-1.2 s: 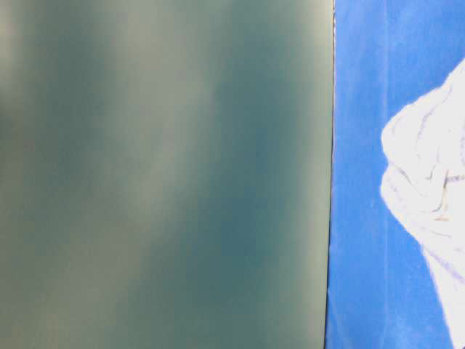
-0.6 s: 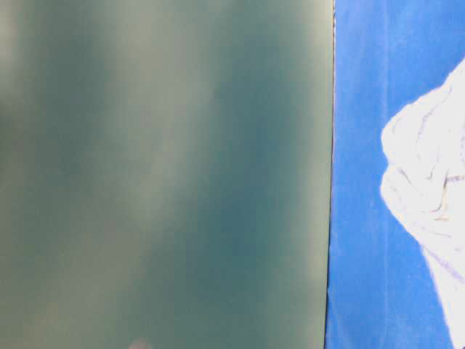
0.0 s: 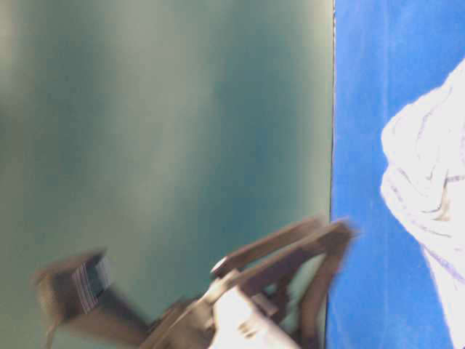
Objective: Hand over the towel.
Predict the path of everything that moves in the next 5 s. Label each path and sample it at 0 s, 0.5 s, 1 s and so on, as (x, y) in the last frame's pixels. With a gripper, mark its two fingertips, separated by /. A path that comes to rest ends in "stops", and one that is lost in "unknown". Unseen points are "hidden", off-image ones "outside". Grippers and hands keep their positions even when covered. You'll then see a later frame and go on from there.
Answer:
white towel with blue stripes: (434, 185) (434, 185) (434, 185) (375, 178) (175, 165) (134, 182) (133, 187) (127, 214) (129, 213) (130, 211) (131, 201)
left gripper: (355, 230)/(322, 219) (462, 201)/(426, 195) (464, 191)/(463, 183) (337, 175)/(328, 172) (118, 200)/(110, 196) (70, 217)/(62, 212) (70, 216)/(62, 212) (69, 215)/(61, 211) (67, 216)/(57, 209) (64, 217)/(52, 206) (44, 265)/(36, 257)
right gripper: outside outside outside outside outside outside (143, 111)/(134, 105) (138, 218)/(135, 202) (144, 221)/(141, 209) (150, 222)/(147, 214) (146, 209)/(143, 202)

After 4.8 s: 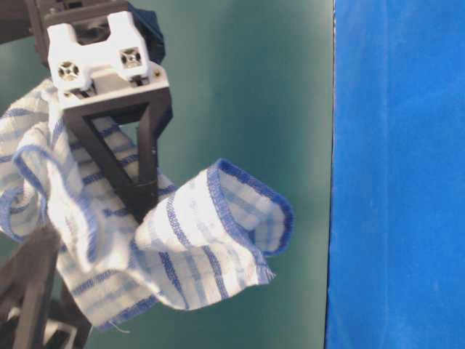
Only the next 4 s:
white towel with blue stripes: (131, 209) (131, 188) (250, 195) (309, 216) (367, 237) (419, 254) (437, 251) stops
left gripper: (54, 229)/(48, 217) (28, 322)/(18, 319) (39, 319)/(30, 316) (43, 320)/(34, 317) (46, 320)/(37, 317) (49, 321)/(39, 318) (52, 318)/(43, 315) (58, 314)/(49, 311) outside
right gripper: (147, 225)/(145, 218) (144, 183)/(141, 178) (262, 167)/(256, 166) (318, 171)/(303, 171) (373, 175)/(348, 176) (373, 165)/(346, 169) (193, 104)/(182, 113) (109, 52)/(100, 55) (86, 18)/(75, 20)

